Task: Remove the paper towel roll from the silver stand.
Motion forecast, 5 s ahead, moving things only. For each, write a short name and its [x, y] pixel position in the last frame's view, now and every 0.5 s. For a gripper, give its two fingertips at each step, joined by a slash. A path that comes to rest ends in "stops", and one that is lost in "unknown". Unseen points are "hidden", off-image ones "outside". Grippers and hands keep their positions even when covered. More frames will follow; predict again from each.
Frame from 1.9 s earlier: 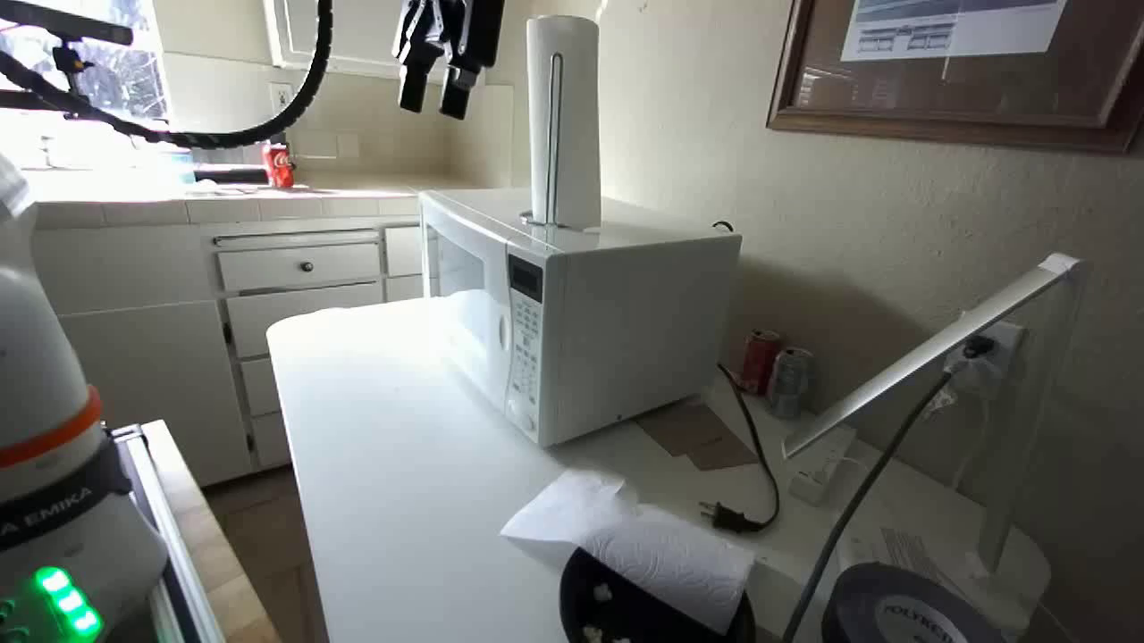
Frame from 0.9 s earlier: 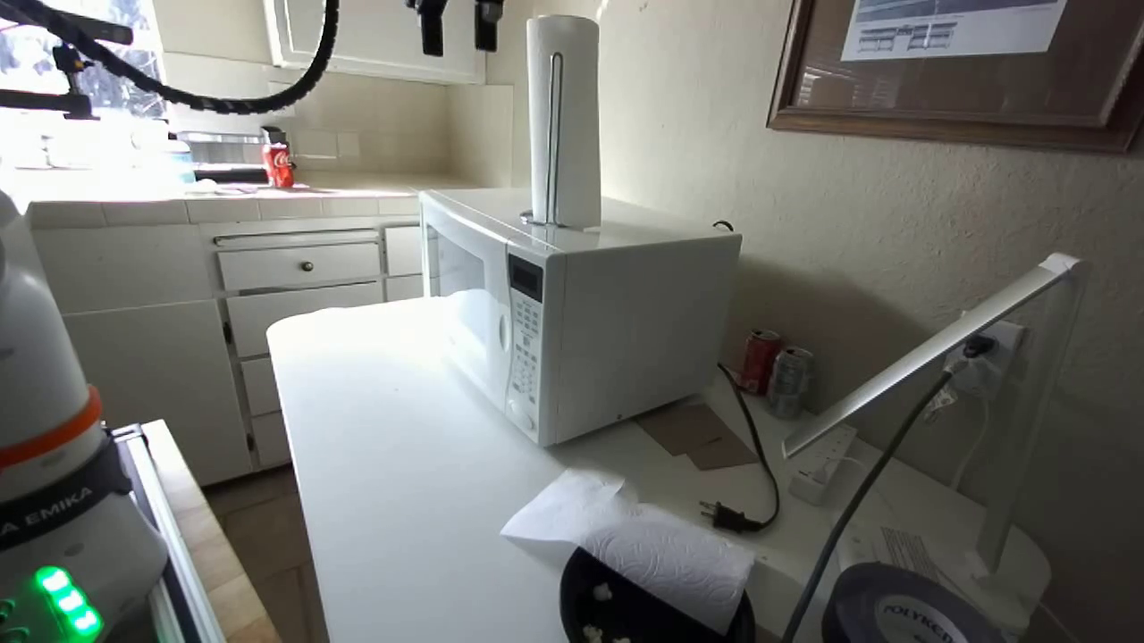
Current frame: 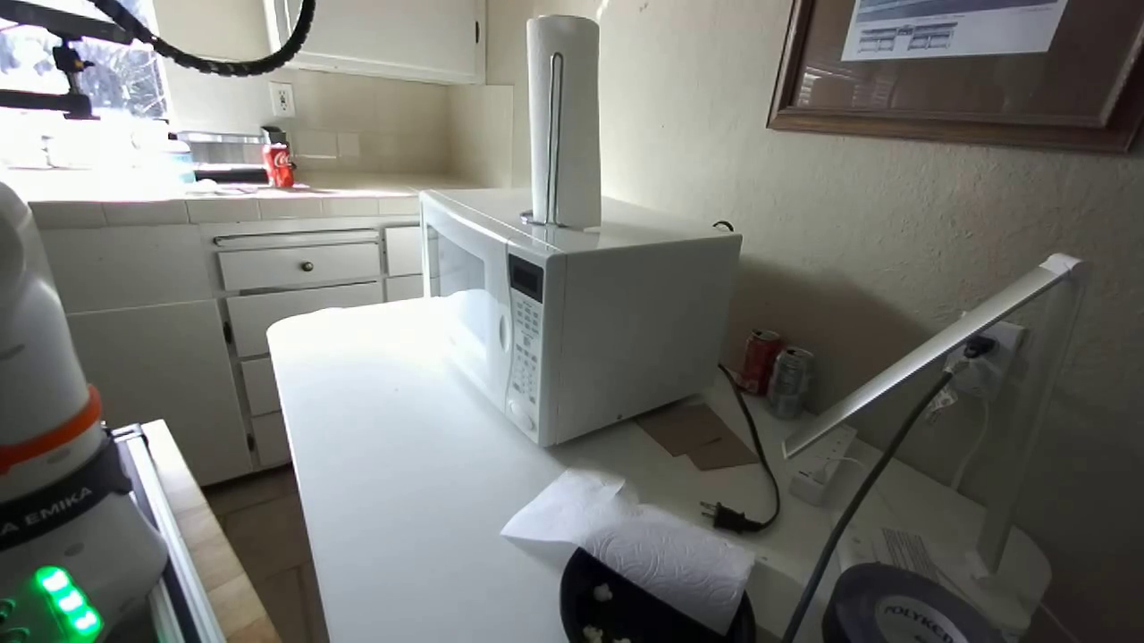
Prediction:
gripper: outside outside outside/[571, 2] [612, 9]/[582, 11] [617, 15]/[581, 16] [612, 22]/[584, 22] [600, 21]/[594, 22] [610, 24]/[582, 24] [607, 32]/[584, 32] [599, 33]/[592, 33] [592, 24]/[586, 24]

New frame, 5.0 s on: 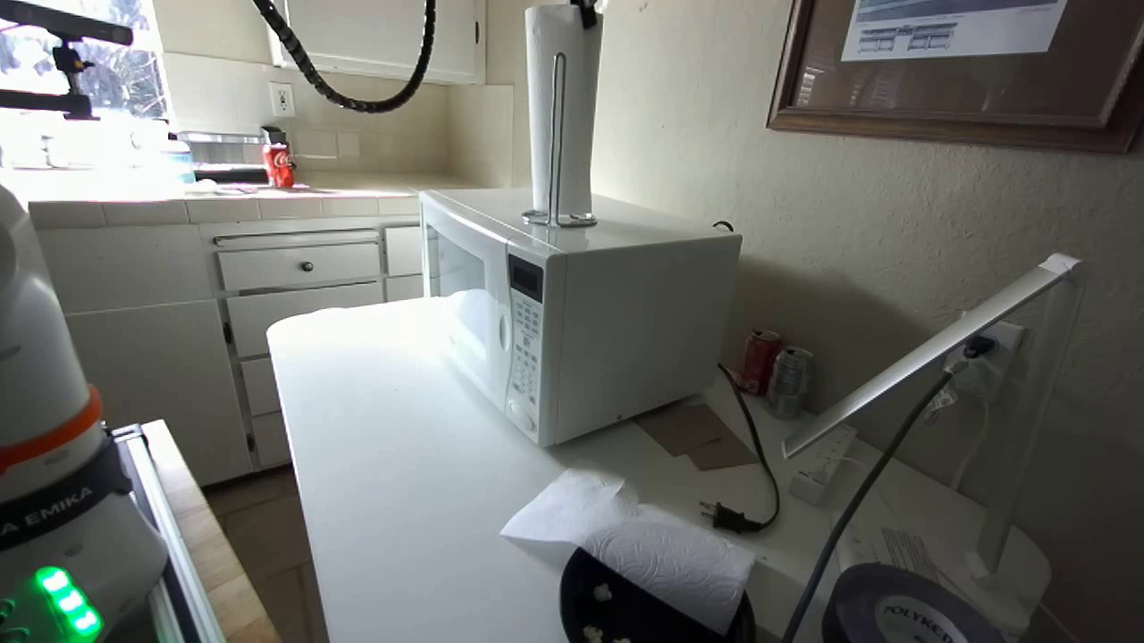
white paper towel roll: [561, 111] [565, 91] [560, 57] [555, 25] [547, 2] [549, 0] [551, 0] [554, 0] hidden hidden hidden
gripper: [592, 24]/[586, 24] [593, 4]/[587, 4] outside outside outside outside outside outside outside outside outside

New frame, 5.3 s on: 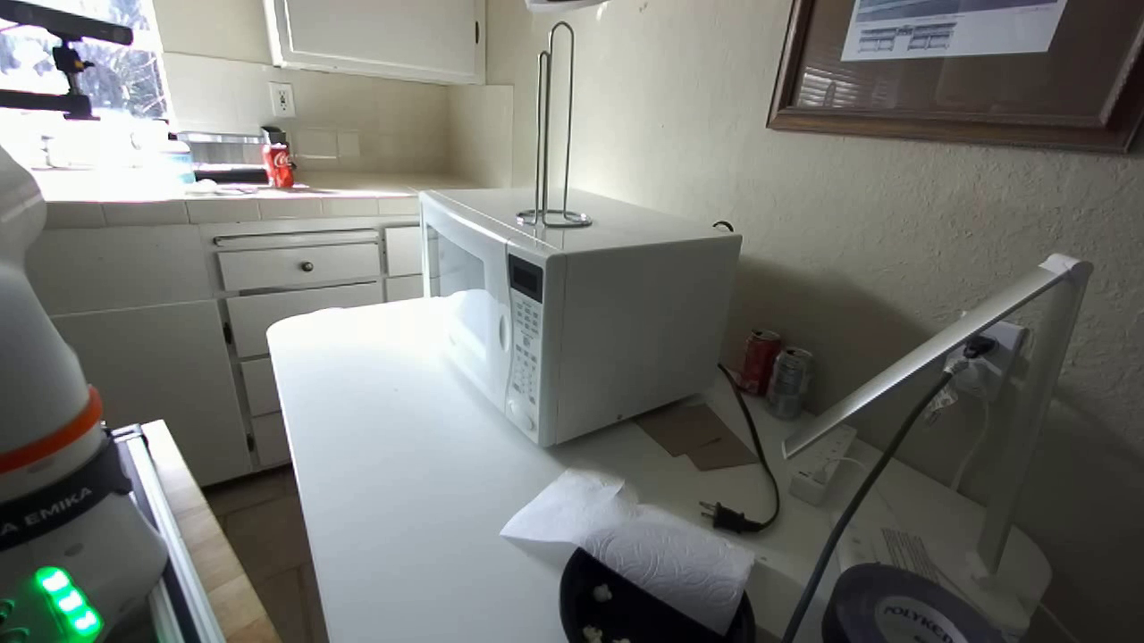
white paper towel roll: [561, 0] [539, 0] [536, 23] [541, 113] [592, 145] [647, 192] [679, 249] [692, 294] [697, 331] [692, 352] [693, 372]
gripper: outside outside outside outside [622, 14]/[616, 17] [680, 69]/[674, 70] [713, 141]/[707, 140] [727, 198]/[721, 196] [738, 242]/[732, 238] [730, 269]/[724, 265] [730, 293]/[724, 289]

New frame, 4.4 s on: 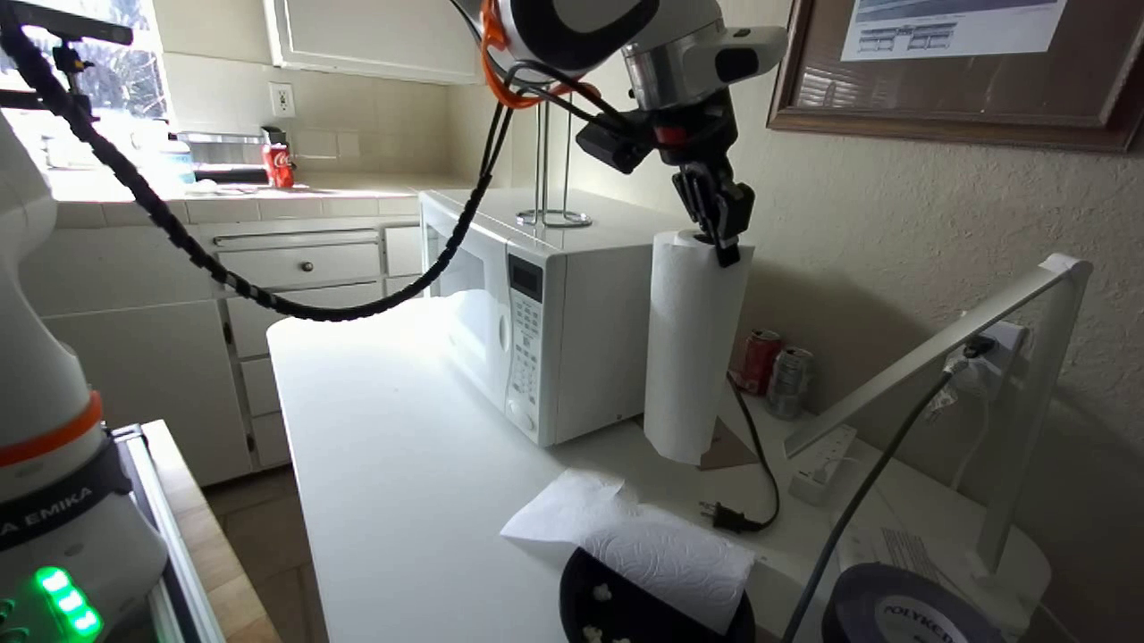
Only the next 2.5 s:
white paper towel roll: [692, 348] [692, 368] [693, 388] [693, 404] stops
gripper: [730, 263]/[724, 260] [731, 289]/[725, 285] [735, 304]/[717, 291] [752, 291]/[713, 265] [773, 210]/[729, 191] [738, 151]/[695, 141]

